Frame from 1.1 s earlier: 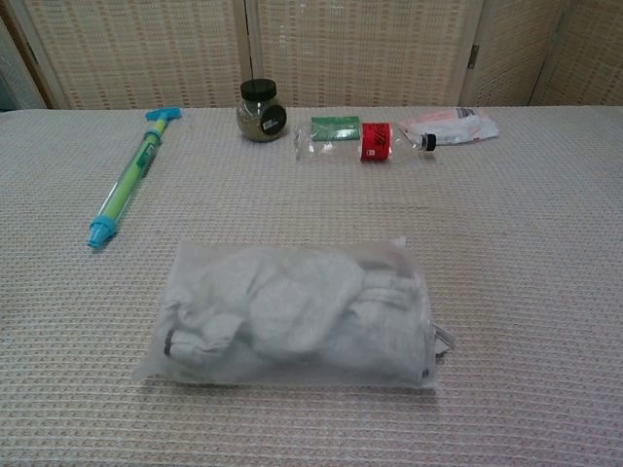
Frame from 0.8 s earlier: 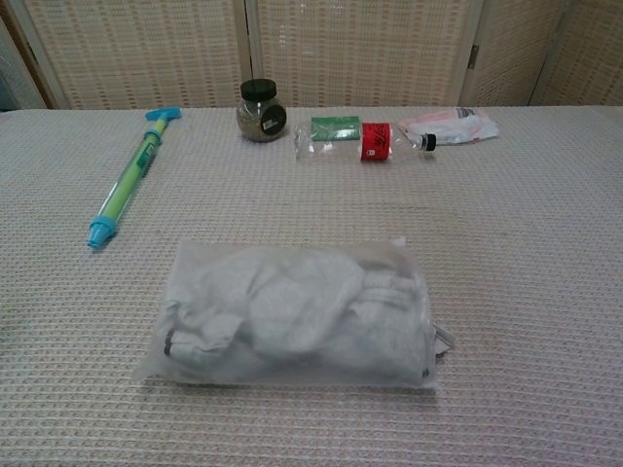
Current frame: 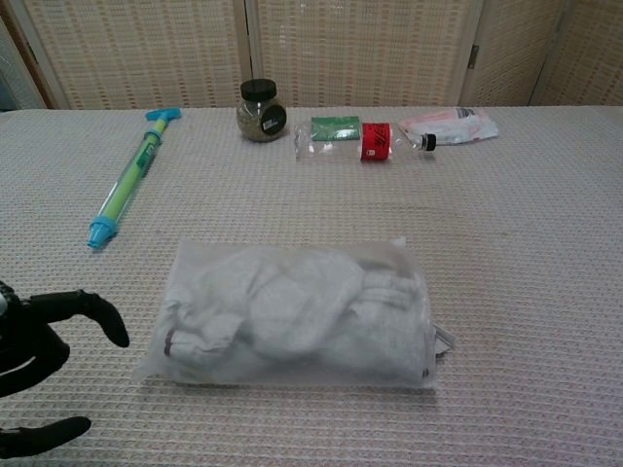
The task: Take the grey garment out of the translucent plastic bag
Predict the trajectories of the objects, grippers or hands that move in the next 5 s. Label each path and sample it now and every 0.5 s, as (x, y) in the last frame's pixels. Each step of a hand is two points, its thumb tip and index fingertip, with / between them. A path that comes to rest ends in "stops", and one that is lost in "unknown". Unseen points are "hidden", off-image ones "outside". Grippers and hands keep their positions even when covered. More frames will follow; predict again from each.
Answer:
translucent plastic bag: (293, 315) (293, 315) (293, 316) (294, 315) (290, 313) (284, 313) (279, 309) (275, 307) (275, 304) (270, 300) (267, 294)
grey garment: (297, 315) (297, 315) (297, 316) (298, 315) (294, 313) (289, 313) (285, 310) (281, 309) (281, 306) (278, 302) (281, 299)
left robot hand: (90, 422)/(126, 345) (152, 402)/(177, 344) (171, 386)/(188, 340) (173, 370)/(181, 350) (164, 361)/(172, 345) (156, 347)/(164, 332) (150, 329)/(158, 315) (147, 319)/(154, 305) (147, 311)/(155, 298) (141, 303)/(149, 289) (139, 294)/(147, 281)
right robot hand: outside outside outside outside outside (499, 375)/(482, 339) (465, 365)/(450, 329) (443, 372)/(431, 337) (418, 376)/(411, 345) (412, 351)/(414, 343) (433, 323)/(435, 315)

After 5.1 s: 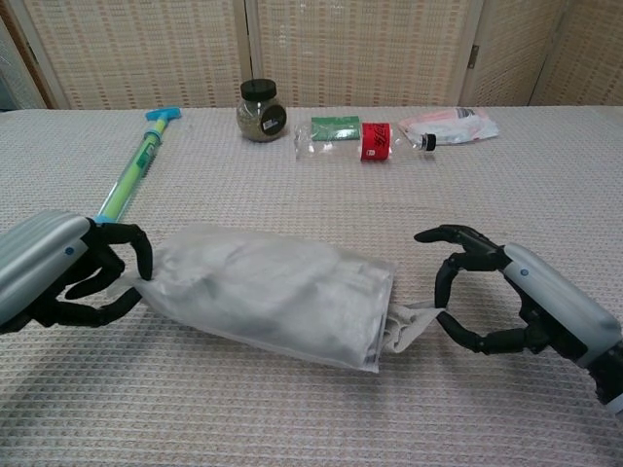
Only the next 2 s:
translucent plastic bag: (267, 293) (238, 278) (215, 252) (191, 237) (189, 239)
grey garment: (281, 298) (316, 291) (420, 285) (498, 293) (514, 294)
left robot hand: (138, 292)/(147, 279) (123, 275)/(131, 261) (95, 246)/(100, 237) (77, 239)/(85, 212) (88, 255)/(102, 199)
right robot hand: (439, 315)/(440, 307) (531, 250)/(532, 242) (605, 200)/(607, 191) outside outside

